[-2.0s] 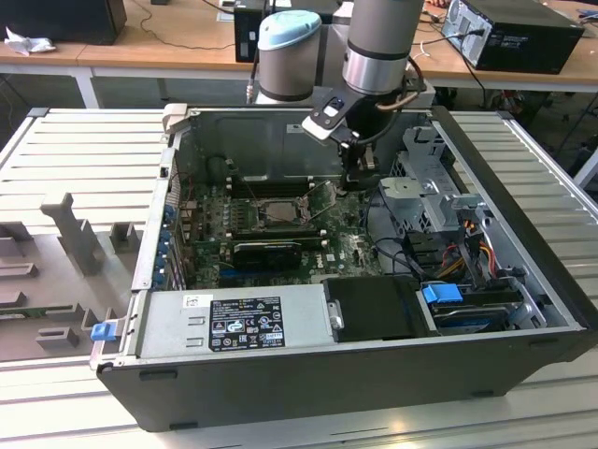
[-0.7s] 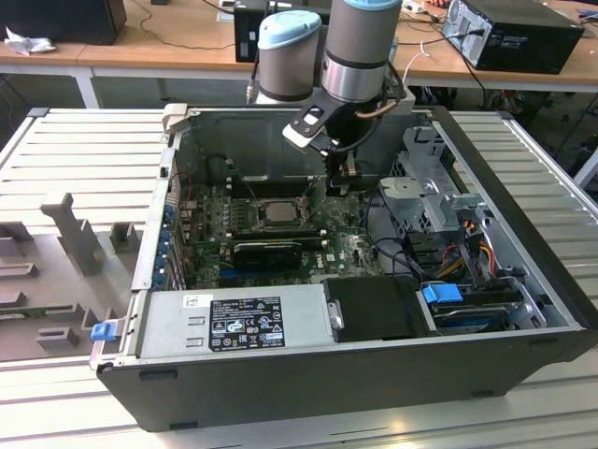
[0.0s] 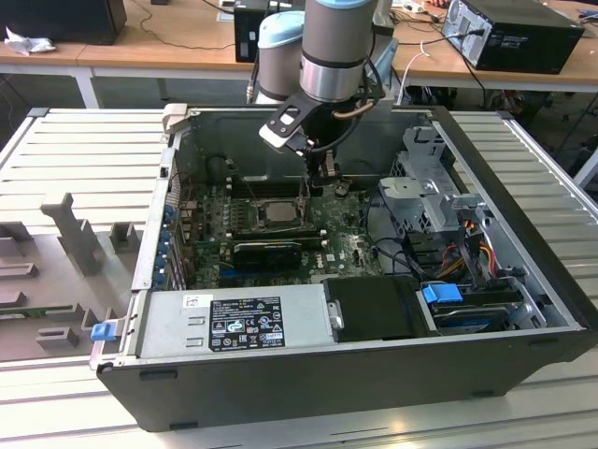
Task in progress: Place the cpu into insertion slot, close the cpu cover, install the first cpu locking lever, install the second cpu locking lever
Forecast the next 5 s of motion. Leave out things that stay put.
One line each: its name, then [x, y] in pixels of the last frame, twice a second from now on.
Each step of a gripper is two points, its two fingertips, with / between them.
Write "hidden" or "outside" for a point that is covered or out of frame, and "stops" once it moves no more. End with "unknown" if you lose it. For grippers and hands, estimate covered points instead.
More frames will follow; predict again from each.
metal CPU socket cover: [303, 197] [290, 206] [282, 212] stops
gripper: [313, 198]/[313, 198] [304, 198]/[304, 198] [302, 201]/[302, 200] [293, 205]/[293, 205] [285, 206]/[285, 206] [281, 206]/[281, 206] [280, 204]/[280, 204] [281, 197]/[281, 197] [281, 189]/[281, 189] [282, 178]/[282, 178] [282, 178]/[281, 178]

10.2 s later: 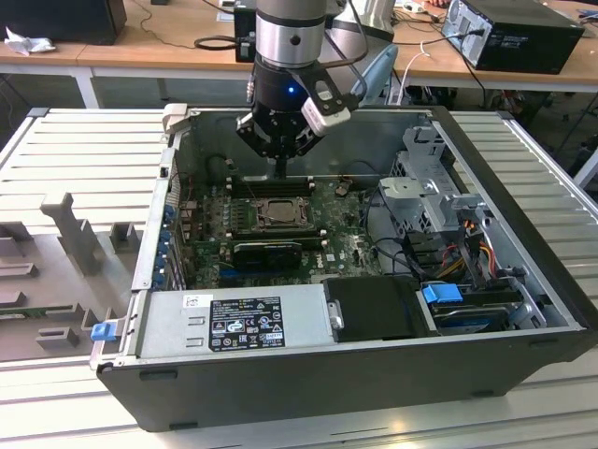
gripper: [280, 179]/[279, 179] [280, 179]/[279, 179] [276, 180]/[275, 180] [273, 181]/[273, 182] [267, 184]/[266, 184] [254, 186]/[254, 186] [235, 188]/[235, 188] [233, 189]/[232, 189] [233, 185]/[232, 185] [233, 181]/[232, 181] [239, 179]/[238, 179]

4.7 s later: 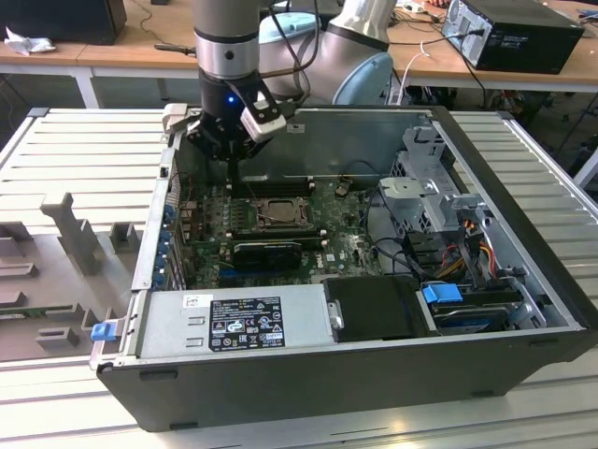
thin metal locking lever: [249, 188] [256, 187] [266, 189] [276, 191] [276, 191] [276, 191] [276, 191] [276, 192] [276, 193] stops
gripper: [233, 180]/[232, 180] [245, 179]/[244, 179] [261, 179]/[260, 179] [272, 180]/[271, 180] [275, 178]/[275, 178] [276, 180]/[275, 180] [276, 182]/[276, 182] [282, 186]/[282, 186] [285, 187]/[285, 187] [286, 190]/[286, 190] [287, 193]/[287, 193]

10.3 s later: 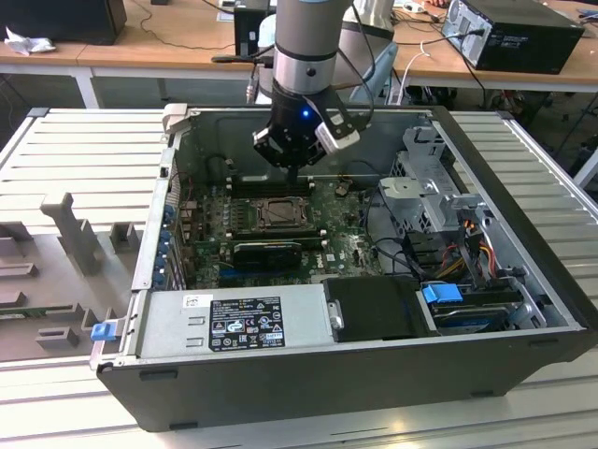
gripper: [290, 189]/[290, 189] [292, 187]/[292, 187] [293, 197]/[293, 197] [294, 207]/[294, 207] [294, 216]/[294, 216] [289, 218]/[288, 218] [275, 220]/[275, 220] [272, 226]/[271, 226] [268, 228]/[268, 228] [265, 229]/[265, 229] [261, 228]/[261, 228]

